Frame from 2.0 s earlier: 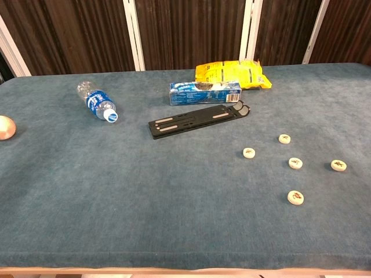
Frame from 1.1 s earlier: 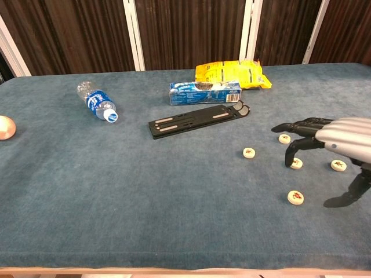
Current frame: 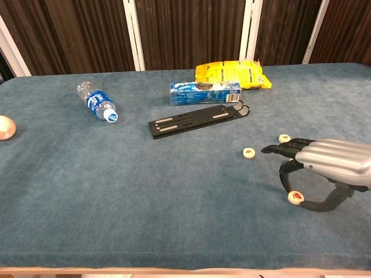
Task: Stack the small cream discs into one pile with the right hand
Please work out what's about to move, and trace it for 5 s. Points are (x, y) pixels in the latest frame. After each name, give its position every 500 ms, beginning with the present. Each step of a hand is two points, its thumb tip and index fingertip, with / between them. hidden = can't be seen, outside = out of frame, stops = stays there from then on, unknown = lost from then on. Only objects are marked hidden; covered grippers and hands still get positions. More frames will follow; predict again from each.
cream disc with red character: (296, 197) (296, 174) (308, 150) (301, 156) (297, 160) stops
cream disc with black character: hidden (339, 166) (339, 166) (339, 166) (339, 166) (339, 166) (339, 166) (336, 163) (322, 149) (305, 149) (301, 154)
right robot hand: (301, 203)/(290, 192) (301, 180)/(290, 168) (312, 155)/(304, 144) (304, 162)/(297, 151) (302, 164)/(284, 145) (339, 166)/(314, 139) (349, 174)/(334, 155) (338, 169)/(328, 157) (324, 155)/(315, 144) (307, 155)/(300, 145) (303, 160)/(295, 150)

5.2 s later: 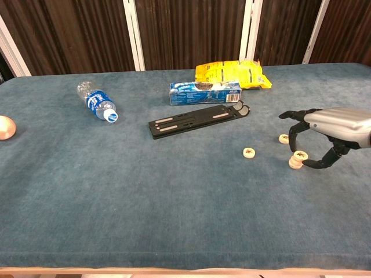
cream disc with red character: (249, 153) (249, 153) (249, 153) (249, 153) (250, 151) (270, 149) (303, 148) (305, 149) (302, 153) stops
right robot hand: (303, 162)/(294, 152) (299, 152)/(281, 133) (258, 155)/(246, 142) (251, 158)/(244, 148) (252, 157)/(246, 147) (272, 155)/(266, 145) (305, 154)/(297, 144) (307, 155)/(300, 145) (305, 158)/(296, 148) (308, 138)/(298, 124) (303, 124)/(296, 107)

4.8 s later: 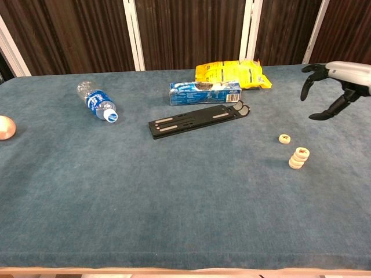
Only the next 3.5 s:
cream disc with black character: (285, 139) (285, 139) (285, 139) (284, 138) (286, 135) (285, 130) (298, 142) (303, 148)
right robot hand: (310, 117)/(303, 100) (293, 134)/(286, 117) (286, 141)/(282, 127) (282, 143)/(279, 136) (282, 140)/(281, 131) (282, 136)/(279, 127) (295, 148)/(292, 138) (301, 153)/(294, 143)

